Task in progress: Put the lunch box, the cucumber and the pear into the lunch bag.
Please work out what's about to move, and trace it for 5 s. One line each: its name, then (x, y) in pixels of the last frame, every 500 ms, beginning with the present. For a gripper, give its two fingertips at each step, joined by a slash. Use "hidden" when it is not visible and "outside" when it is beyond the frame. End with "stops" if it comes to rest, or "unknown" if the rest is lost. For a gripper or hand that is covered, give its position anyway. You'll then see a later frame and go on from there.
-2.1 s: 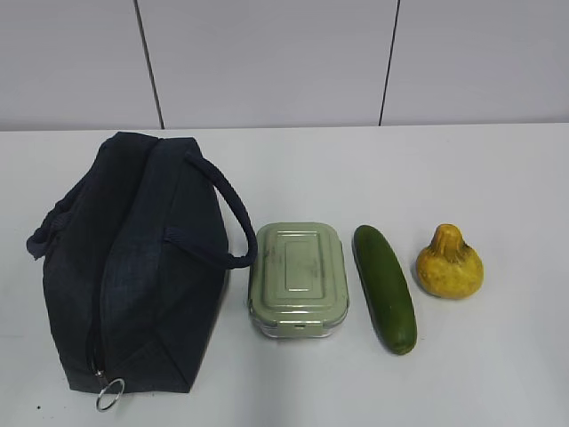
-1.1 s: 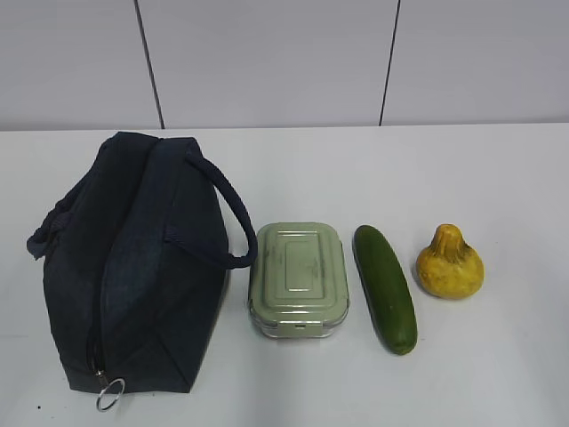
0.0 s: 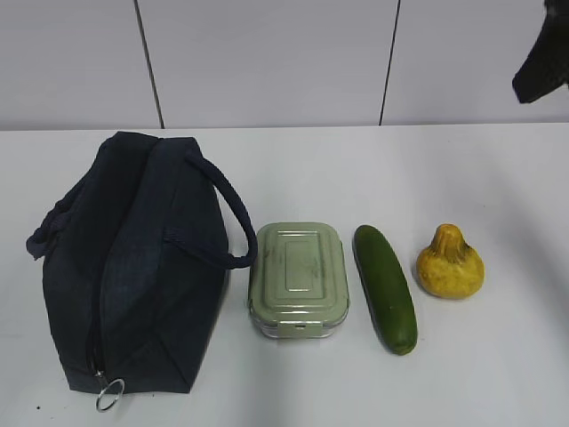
robot's right gripper: (522, 91)/(567, 90) (452, 182)/(492, 177) (434, 231)/(471, 220) (424, 240)/(460, 231) (428, 257)/(460, 249) (428, 233)/(460, 224) (426, 226)/(458, 218) (432, 252)/(465, 245) (440, 251)/(461, 245) stops

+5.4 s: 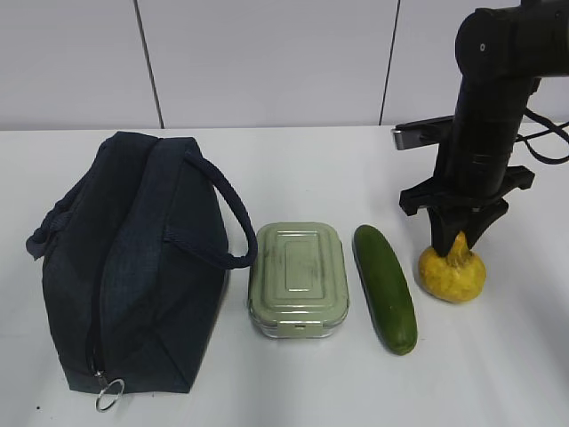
dark blue lunch bag: (135, 265) (135, 265) (137, 265) (149, 258) (181, 231) (187, 240) (186, 246) (185, 246) (185, 246) (185, 242) (186, 241)
yellow pear: (452, 270) (452, 270) (452, 270) (452, 270) (449, 263) (439, 232) (350, 159) (210, 110) (166, 158) (184, 217) (188, 222)
robot's left gripper: outside outside/(24, 230) (49, 282)/(74, 275) (83, 285)/(83, 285) (131, 215)/(131, 215) (152, 248)/(152, 248) (144, 258)/(144, 258) (143, 255)/(143, 255) (143, 256)/(143, 256) stops
robot's right gripper: (441, 250)/(461, 246) (441, 250)/(461, 246) (441, 250)/(461, 246) (441, 250)/(461, 246) (444, 250)/(463, 245) (431, 214)/(451, 210) (349, 125)/(367, 129) (213, 69)/(231, 80) (191, 136)/(208, 144) (198, 133)/(230, 142) (225, 99)/(261, 111)

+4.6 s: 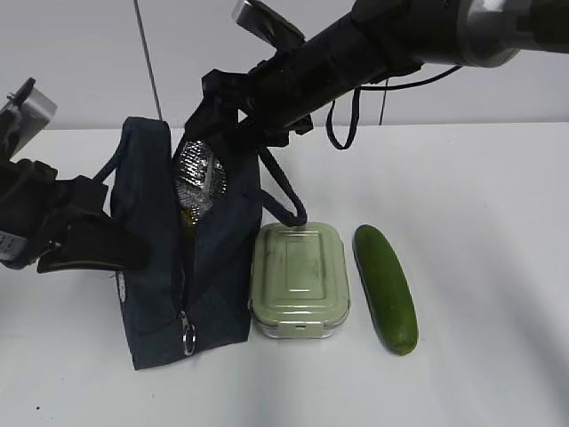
green cucumber: (386, 288) (386, 288) (386, 288) (386, 288) (387, 288) (393, 287) (395, 252) (344, 148) (220, 101) (168, 136) (202, 214)
yellow pear: (187, 224) (188, 222) hidden hidden hidden hidden hidden hidden hidden hidden (179, 240)
robot's left gripper: (143, 259)/(143, 259) (142, 260)/(143, 260) (142, 261)/(142, 261) (142, 261)/(142, 261) (142, 261)/(143, 261) (143, 261)/(143, 261) (143, 261)/(143, 261) (143, 261)/(143, 261) (144, 258)/(144, 258) (146, 255)/(146, 255) (121, 235)/(121, 235)
robot's right gripper: (195, 130)/(229, 141) (236, 98)/(273, 109) (333, 150)/(375, 148) (365, 205)/(409, 195) (364, 269)/(405, 259) (368, 284)/(395, 277) (373, 251)/(399, 242) (335, 125)/(364, 122) (187, 64)/(219, 76) (147, 131)/(177, 137) (188, 180)/(218, 180)

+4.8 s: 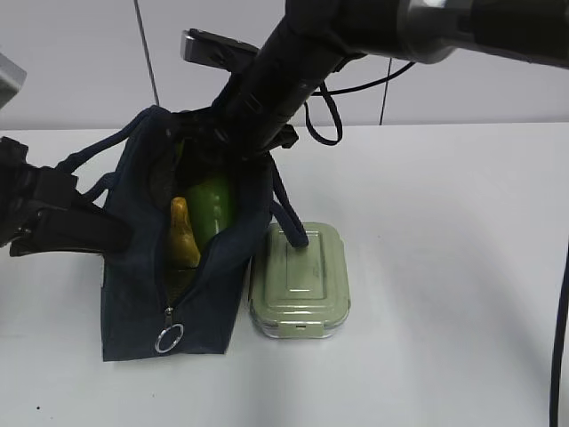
green cucumber: (208, 205) (188, 235) (188, 267) stops
robot's right gripper: (188, 177)/(217, 177) (166, 183)/(209, 188) (180, 137)/(223, 142) (291, 108)/(327, 97) (412, 164)/(444, 161) (398, 261)/(423, 269) (367, 267)/(388, 278) (350, 239)/(383, 255) (330, 255)/(359, 276) (309, 254)/(338, 271) (308, 261)/(334, 277)

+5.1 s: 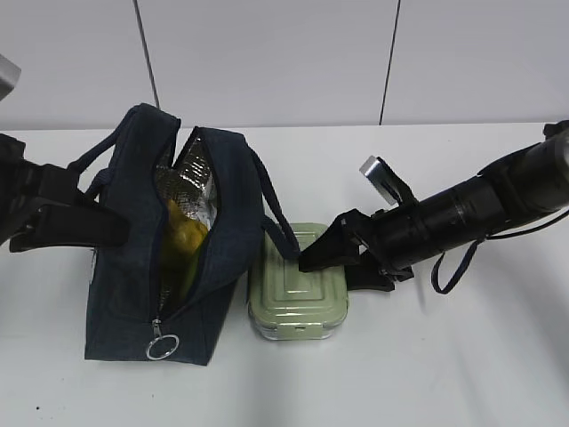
green-lidded lunch box: (297, 282) (289, 287) (311, 282) (328, 261) (350, 244) (363, 218) (348, 141) (288, 121) (206, 145) (232, 180) (219, 218)
robot's right gripper: (305, 266)/(331, 283) (307, 271)/(324, 284) (332, 262)/(346, 275) (346, 241)/(359, 254) (370, 226)/(383, 240) (382, 205)/(394, 220) (385, 117)/(395, 135) (284, 78)/(297, 98) (227, 117)/(245, 132) (256, 161)/(278, 170) (231, 200)/(255, 207)

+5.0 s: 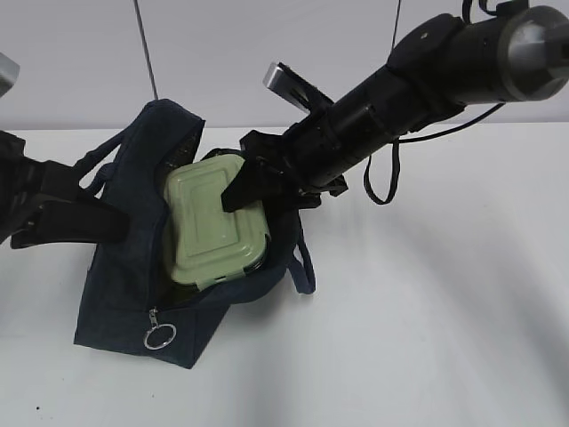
dark blue lunch bag: (177, 238) (175, 240) (173, 241) (173, 241) (173, 241) (174, 241) (174, 239) (242, 217) (269, 215) (286, 217) (296, 219)
green-lidded lunch box: (217, 222) (198, 234) (178, 247) (171, 252) (171, 252) (171, 251) (171, 250) (228, 230) (255, 226) (273, 225) (284, 225)
green cucumber: hidden hidden (213, 257) (213, 256) (213, 254) (214, 253) (218, 246) hidden hidden hidden hidden
yellow pear: hidden hidden (181, 227) (181, 227) (180, 227) (180, 227) (182, 227) (249, 197) (280, 193) (302, 195) (316, 196)
robot's left gripper: (122, 227)/(122, 227) (122, 228)/(122, 228) (123, 230)/(123, 230) (121, 233)/(121, 233) (120, 235)/(120, 235) (120, 235)/(120, 235) (119, 230)/(119, 230) (183, 234)/(183, 234) (236, 210)/(236, 210) (236, 213)/(236, 213) (234, 214)/(240, 213)
robot's right gripper: (229, 200)/(254, 208) (198, 184)/(223, 195) (158, 182)/(197, 195) (157, 148)/(199, 158) (232, 173)/(272, 165) (250, 204)/(276, 197) (263, 198)/(263, 198) (304, 148)/(304, 148) (355, 136)/(356, 135) (352, 162)/(353, 162) (330, 170)/(367, 156)

